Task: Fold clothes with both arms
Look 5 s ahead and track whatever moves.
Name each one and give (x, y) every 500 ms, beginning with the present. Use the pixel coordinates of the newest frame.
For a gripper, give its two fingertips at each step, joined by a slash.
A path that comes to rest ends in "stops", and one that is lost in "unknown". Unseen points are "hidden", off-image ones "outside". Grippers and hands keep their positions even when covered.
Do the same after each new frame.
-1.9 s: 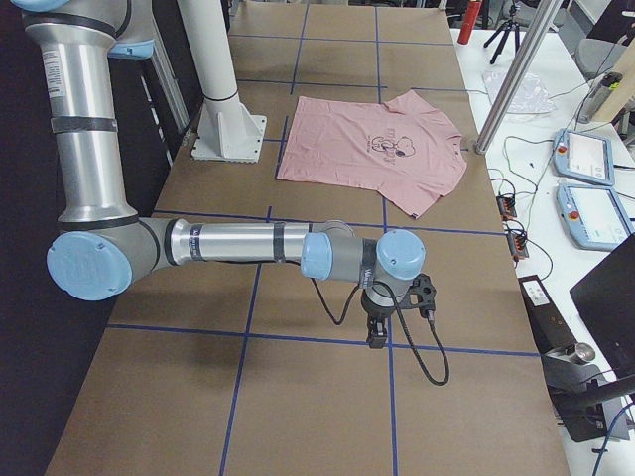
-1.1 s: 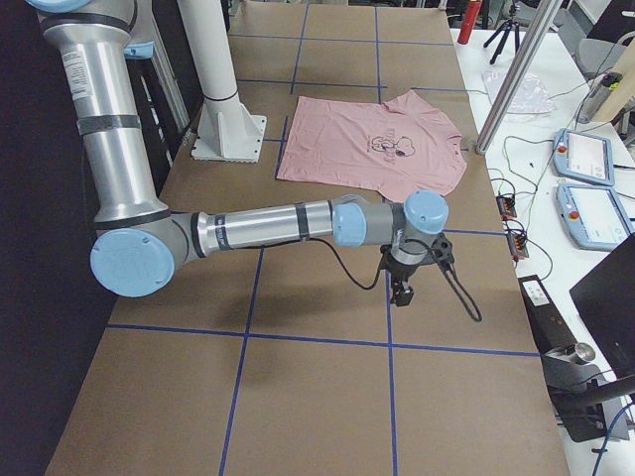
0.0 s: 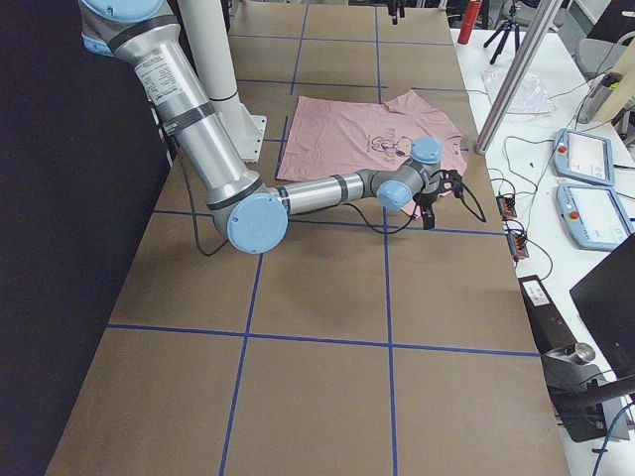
robot's left gripper: (401, 21)/(394, 27) (401, 22)/(396, 28) (402, 22)/(396, 28) (401, 21)/(395, 28) (401, 20)/(395, 26) (401, 19)/(396, 26) (401, 19)/(396, 26) (401, 19)/(396, 26) (401, 19)/(396, 26) (405, 23)/(401, 29) (406, 54)/(405, 62)
robot's right gripper: (419, 206)/(425, 227) (415, 201)/(420, 220) (415, 202)/(421, 221) (415, 206)/(420, 223) (417, 212)/(419, 217) (419, 207)/(419, 207) (416, 179)/(416, 179) (414, 148)/(414, 148) (419, 147)/(419, 147) (414, 140)/(416, 151) (398, 139)/(397, 156)

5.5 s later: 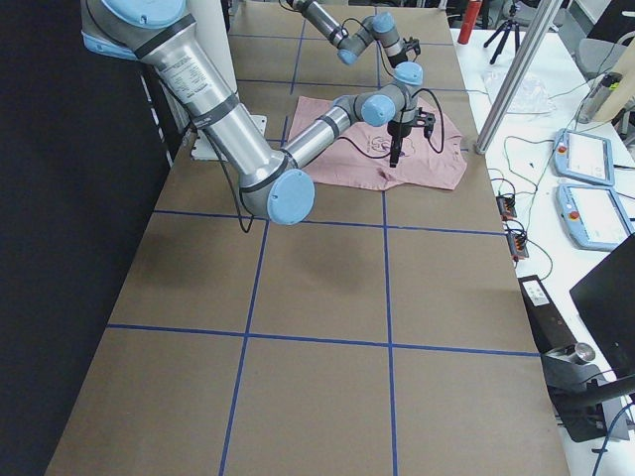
robot's left gripper: (407, 83)/(409, 93) (407, 87)/(408, 98) (408, 90)/(409, 97) (409, 94)/(409, 96) (413, 93)/(413, 93) (421, 99)/(421, 99) (424, 114)/(424, 114) (422, 119)/(422, 119) (415, 117)/(419, 123) (393, 102)/(395, 111) (374, 78)/(373, 88)
robot's right gripper: (394, 149)/(392, 167) (394, 149)/(392, 167) (394, 148)/(392, 166) (394, 148)/(392, 166) (395, 149)/(392, 166) (394, 148)/(392, 166) (394, 148)/(391, 166) (393, 149)/(390, 168) (392, 148)/(390, 167) (366, 152)/(365, 171) (325, 152)/(320, 171)

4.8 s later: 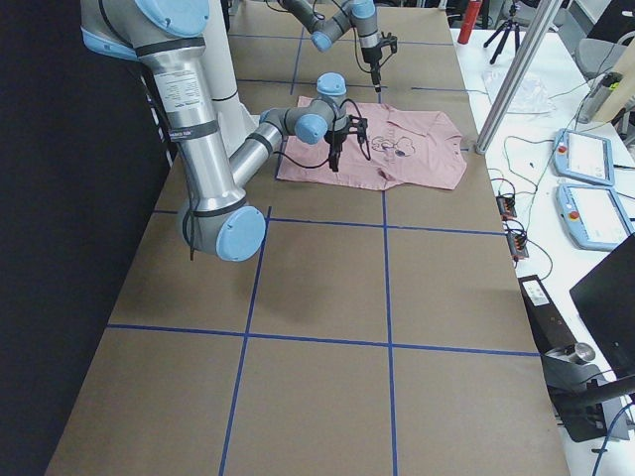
robot's left gripper: (379, 84)/(379, 95) (372, 75)/(371, 85) (372, 76)/(371, 86) (372, 76)/(371, 86) (372, 76)/(371, 86) (371, 77)/(371, 87) (372, 77)/(371, 87) (372, 77)/(371, 87) (370, 78)/(370, 88) (343, 85)/(345, 95) (319, 79)/(324, 88)
robot's right gripper: (341, 152)/(338, 171) (303, 155)/(298, 173) (288, 164)/(283, 181) (286, 166)/(280, 182) (285, 167)/(279, 183) (285, 170)/(280, 185) (283, 175)/(281, 184) (283, 175)/(282, 178) (284, 171)/(284, 171) (286, 162)/(286, 162) (288, 161)/(288, 161)

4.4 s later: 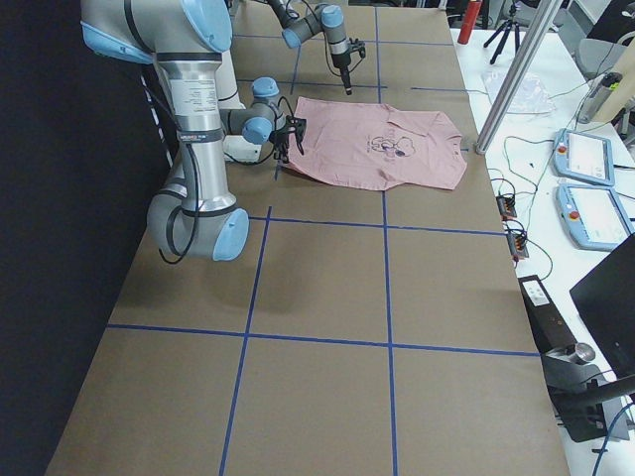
pink t-shirt: (373, 146) (373, 146) (373, 146) (373, 146) (373, 146) (373, 146) (373, 146) (373, 146) (373, 145) (372, 144) (361, 143)
robot's left gripper: (349, 85)/(351, 95) (323, 78)/(327, 87) (314, 87)/(320, 96) (312, 92)/(318, 102) (305, 95)/(310, 105) (302, 96)/(306, 106) (300, 98)/(304, 107) (301, 100)/(303, 107) (302, 103)/(302, 103) (301, 98)/(301, 99) (294, 93)/(295, 93)

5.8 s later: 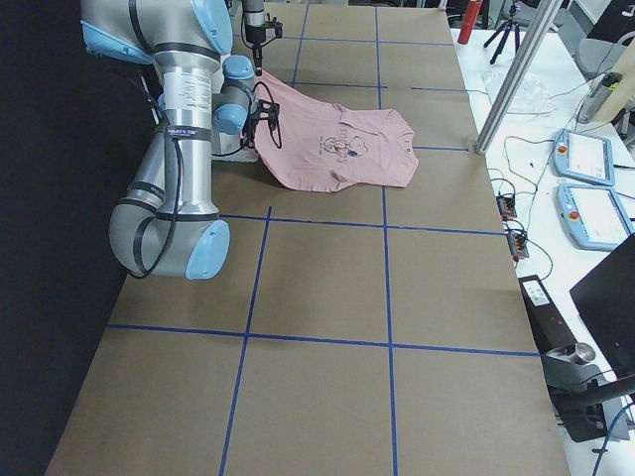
pink t-shirt: (333, 141) (344, 143) (354, 146) (360, 146) (366, 147) (372, 148) stops
robot's left gripper: (259, 77)/(259, 77) (293, 76)/(293, 76) (339, 84)/(339, 84) (378, 88)/(378, 88) (385, 94)/(385, 94) (387, 95)/(387, 95) (388, 95)/(388, 96) (387, 90)/(388, 98) (383, 87)/(385, 97) stops
robot's right gripper: (254, 147)/(254, 147) (303, 148)/(303, 148) (358, 161)/(358, 161) (395, 167)/(395, 167) (417, 169)/(417, 169) (420, 167)/(420, 167) (412, 166)/(412, 166) (412, 163)/(413, 172) (394, 161)/(395, 182) (356, 163)/(354, 183) (347, 174)/(345, 192)

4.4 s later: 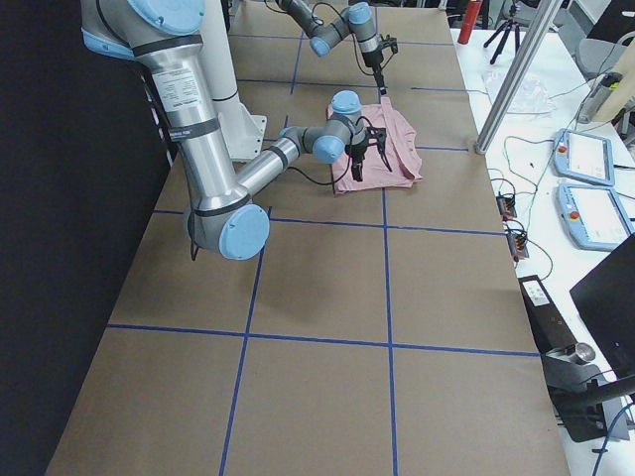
pink t-shirt: (373, 148) (373, 148) (373, 148) (373, 148) (373, 148) (362, 152) (343, 159) (324, 167) (320, 168) stops
robot's left gripper: (381, 86)/(383, 96) (381, 86)/(383, 95) (381, 87)/(383, 96) (381, 87)/(383, 96) (380, 87)/(382, 96) (380, 87)/(382, 96) (380, 87)/(382, 96) (380, 86)/(382, 95) (378, 87)/(379, 96) (348, 99)/(351, 109) (320, 110)/(326, 120)
robot's right gripper: (361, 161)/(359, 181) (348, 172)/(346, 190) (346, 177)/(344, 194) (345, 181)/(344, 196) (345, 187)/(345, 190) (344, 187)/(344, 187) (313, 189)/(313, 189) (266, 187)/(266, 187) (250, 174)/(249, 182) (283, 148)/(280, 168) (301, 144)/(297, 165)

